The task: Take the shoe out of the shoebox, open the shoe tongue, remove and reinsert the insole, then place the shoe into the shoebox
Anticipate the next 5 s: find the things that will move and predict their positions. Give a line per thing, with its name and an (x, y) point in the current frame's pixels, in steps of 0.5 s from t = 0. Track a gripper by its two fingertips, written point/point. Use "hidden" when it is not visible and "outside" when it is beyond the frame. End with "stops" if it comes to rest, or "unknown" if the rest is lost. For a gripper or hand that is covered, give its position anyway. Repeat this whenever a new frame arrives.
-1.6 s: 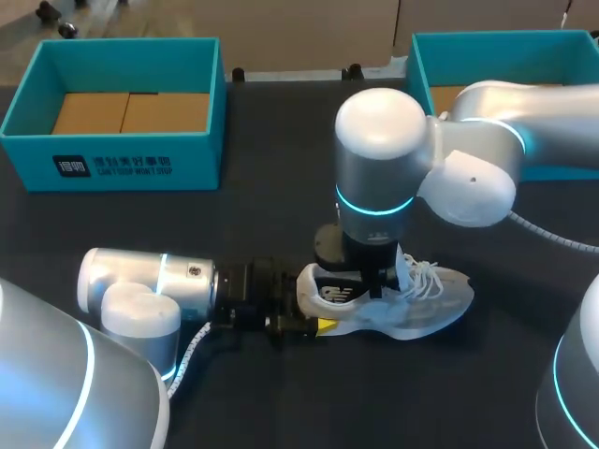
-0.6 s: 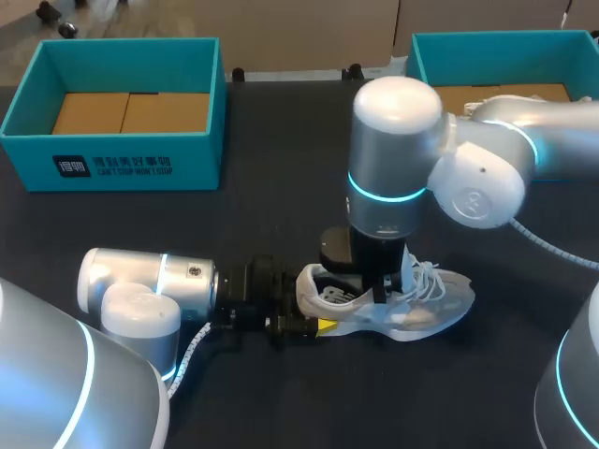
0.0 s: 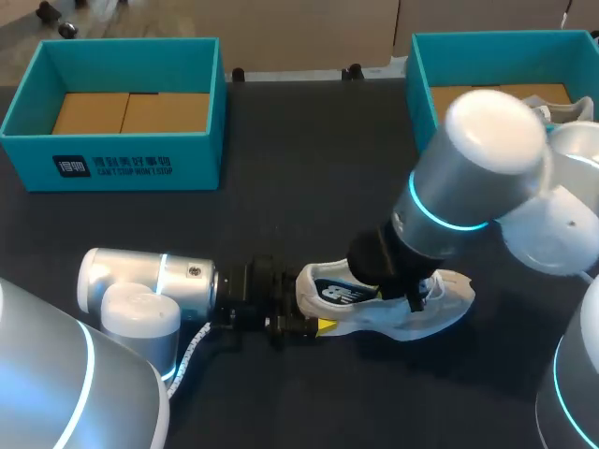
black insole with white logo: (386, 301) (382, 298) (377, 294) (373, 291) (373, 291) (373, 290) (373, 290) (373, 290) (373, 290) (374, 293) (370, 289)
robot's right gripper: (380, 296)/(380, 296) (379, 285)/(379, 284) (363, 279)/(353, 266) (367, 279)/(356, 258) (357, 270)/(351, 255) (354, 266)/(352, 263) (357, 267)/(356, 262) (349, 275)/(344, 261) (352, 281)/(347, 268) (353, 291)/(349, 281) (347, 280)/(346, 280)

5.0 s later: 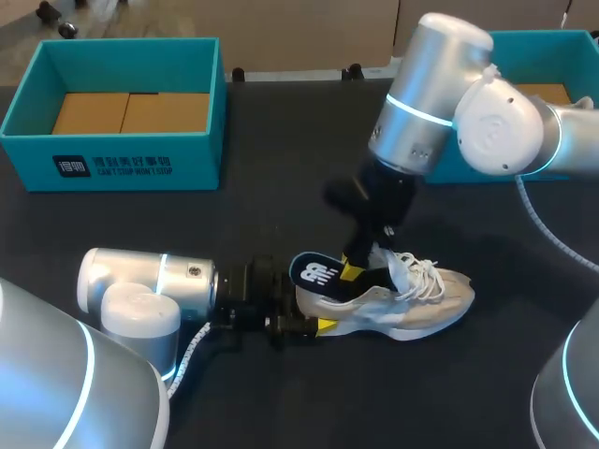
black insole with white logo: (370, 289) (363, 286) (357, 283) (349, 279) (342, 275) (324, 248) (307, 214) (319, 191) (330, 164) (333, 155) (377, 157)
robot's right gripper: (347, 280)/(346, 280) (339, 274)/(339, 273) (341, 282)/(335, 270) (340, 288)/(337, 282) (325, 272)/(325, 271) (310, 257)/(309, 256) (295, 212)/(295, 211) (299, 188)/(299, 187) (317, 162)/(317, 161) (322, 152)/(322, 151) (362, 152)/(361, 151)

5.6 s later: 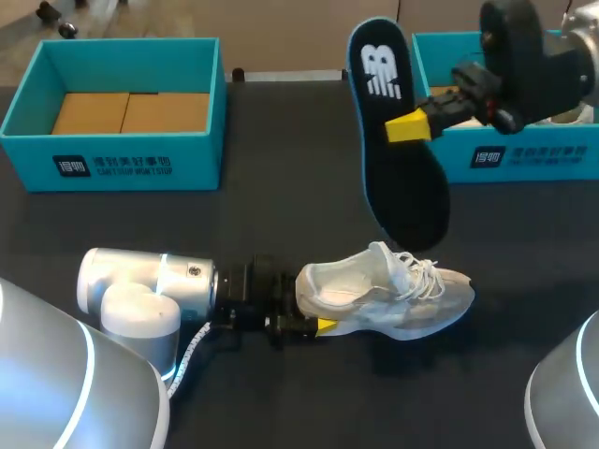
black insole with white logo: (401, 139) (428, 141) (435, 144) stops
robot's left gripper: (333, 285)/(336, 323) (333, 285)/(336, 323) (333, 285)/(336, 323) (332, 285)/(335, 326) (323, 285)/(323, 324) (309, 281)/(307, 321) (300, 273)/(303, 314) (298, 260)/(299, 305) (308, 260)/(305, 307) (314, 257)/(310, 303) (317, 256)/(313, 302)
robot's right gripper: (386, 133)/(386, 132) (419, 134)/(418, 133) (420, 135)/(420, 134) (422, 138)/(422, 137) stops

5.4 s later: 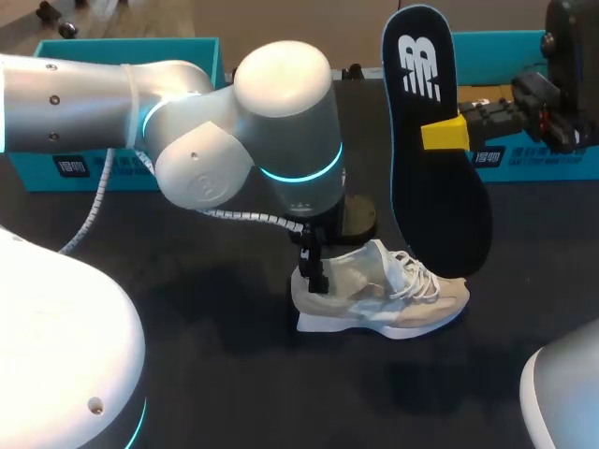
white and beige sneaker: (379, 297) (379, 297) (379, 297) (378, 294) (371, 285) (350, 285) (330, 285) (315, 295) (315, 316) (325, 328) (331, 333)
robot's left gripper: (325, 247)/(321, 292) (342, 232)/(341, 276) (359, 243)/(358, 283) (351, 261)/(351, 274) (351, 253)/(350, 255) (349, 239)/(347, 242) (338, 235)/(336, 237) (323, 261)/(320, 262) (329, 281)/(325, 281) (341, 297)/(338, 297) (354, 305)/(351, 305)

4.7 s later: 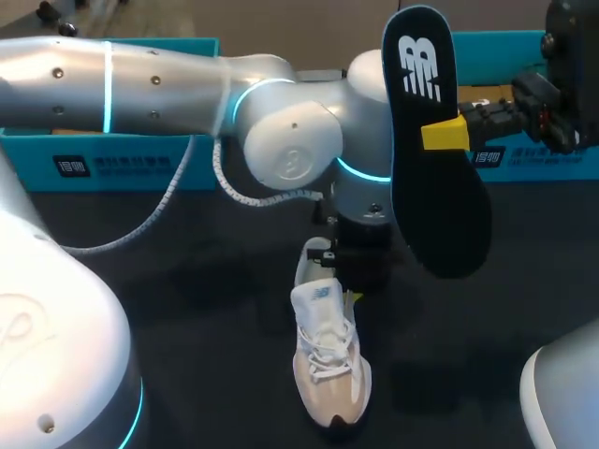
black insole with white logo: (437, 147) (437, 147) (437, 147) (437, 147) (437, 147) (437, 147) (437, 147) (439, 147) (442, 144) (447, 138) (449, 133)
robot's left gripper: (346, 301)/(343, 300) (368, 304)/(353, 304) (404, 244)/(353, 256) (395, 193)/(345, 222) (383, 169)/(345, 210) (376, 148)/(351, 191) (370, 133)/(359, 175) (360, 123)/(356, 165) (347, 116)/(341, 158) stops
robot's right gripper: (422, 139)/(422, 138) (422, 139)/(422, 138) (422, 139)/(422, 138) (422, 139)/(422, 138) (422, 139)/(422, 138) (422, 139)/(422, 138) (422, 139)/(422, 138) (425, 141)/(425, 141) (423, 119)/(422, 119) (435, 101)/(434, 101) (440, 110)/(440, 111)

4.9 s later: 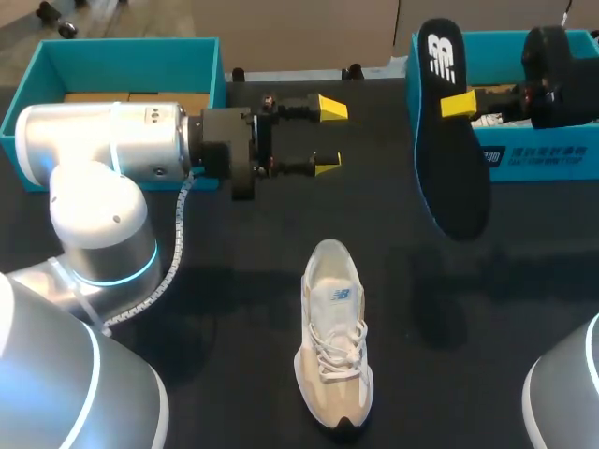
black insole with white logo: (450, 133) (446, 135) (441, 137) (419, 142) (387, 149) (384, 152) (381, 154) (381, 152) (382, 151) (369, 149) (354, 146)
robot's left gripper: (346, 115)/(340, 158) (346, 115)/(340, 158) (346, 115)/(340, 158) (352, 137)/(349, 178) (361, 140)/(356, 181) (364, 142)/(359, 182) (379, 145)/(375, 170) (380, 148)/(377, 164) (377, 155)/(375, 161) (376, 156)/(375, 159) (354, 144)/(354, 148)
robot's right gripper: (441, 111)/(440, 111) (446, 109)/(446, 109) (434, 112)/(434, 113) (402, 121)/(401, 122) (377, 123)/(377, 124) (373, 129)/(374, 130) (372, 129)/(372, 130) (372, 129)/(372, 130) (372, 129)/(372, 130) (372, 126)/(373, 131) (393, 124)/(393, 159)

